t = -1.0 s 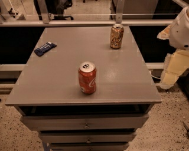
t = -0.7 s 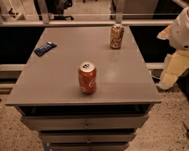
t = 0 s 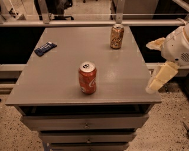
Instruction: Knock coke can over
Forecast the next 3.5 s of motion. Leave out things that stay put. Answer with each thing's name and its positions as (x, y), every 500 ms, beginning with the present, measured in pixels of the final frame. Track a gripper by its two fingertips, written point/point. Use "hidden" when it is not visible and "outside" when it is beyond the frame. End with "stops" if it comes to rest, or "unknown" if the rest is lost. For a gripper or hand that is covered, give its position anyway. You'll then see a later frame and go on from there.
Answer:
red coke can: (87, 78) (87, 78) (87, 78) (86, 77) (80, 73) (68, 66) (64, 64) (63, 63)
robot gripper: (147, 45)/(149, 91) (129, 49)/(130, 91) (114, 54)/(114, 92) (99, 54)/(99, 90) (85, 48)/(82, 80) (68, 33)/(62, 64) (69, 29)/(63, 59) (75, 29)/(70, 59)

